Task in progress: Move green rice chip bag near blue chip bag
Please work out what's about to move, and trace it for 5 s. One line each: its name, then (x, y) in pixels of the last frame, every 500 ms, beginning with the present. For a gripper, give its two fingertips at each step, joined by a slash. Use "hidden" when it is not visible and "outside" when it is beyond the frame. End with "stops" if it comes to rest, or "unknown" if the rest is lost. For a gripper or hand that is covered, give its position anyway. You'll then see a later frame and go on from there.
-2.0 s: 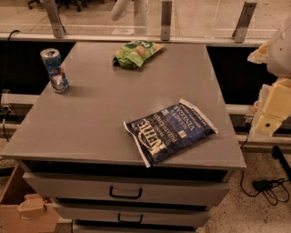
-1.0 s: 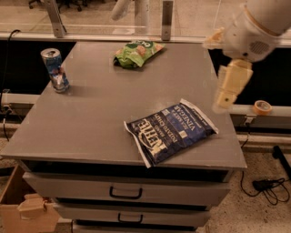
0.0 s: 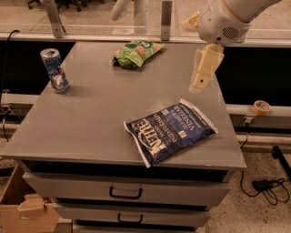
green rice chip bag: (136, 54) (136, 54) (136, 54) (136, 54) (136, 54) (136, 54) (136, 54) (136, 54) (135, 54) (137, 44) (141, 25)
robot gripper: (194, 91)/(183, 25) (173, 80)/(172, 25) (155, 71)/(161, 24) (142, 66)/(154, 24) (140, 66)/(153, 25) (128, 64)/(143, 29) (117, 62)/(134, 33) (119, 63)/(132, 40) (121, 65)/(130, 47) (126, 54)/(131, 44) (132, 34)/(135, 24)

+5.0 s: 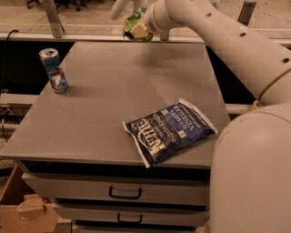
green rice chip bag: (141, 25) (140, 26) (140, 30) (149, 46) (159, 61) (167, 74) (170, 83) (171, 83) (172, 82) (173, 80) (175, 78)
robot gripper: (132, 34)/(135, 24) (131, 35)/(135, 25) (131, 39)/(135, 30) (142, 53)/(145, 43) (153, 67)/(155, 57) (161, 80)/(163, 70) (166, 91)/(168, 80) (165, 97)/(173, 72) (170, 84)/(181, 53) (178, 61)/(191, 28) (186, 38)/(200, 2)

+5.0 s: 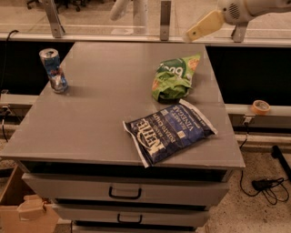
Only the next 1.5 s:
robot gripper: (186, 38)/(200, 2) (208, 6)/(221, 0) (213, 5)/(224, 0) (215, 8)/(226, 0)

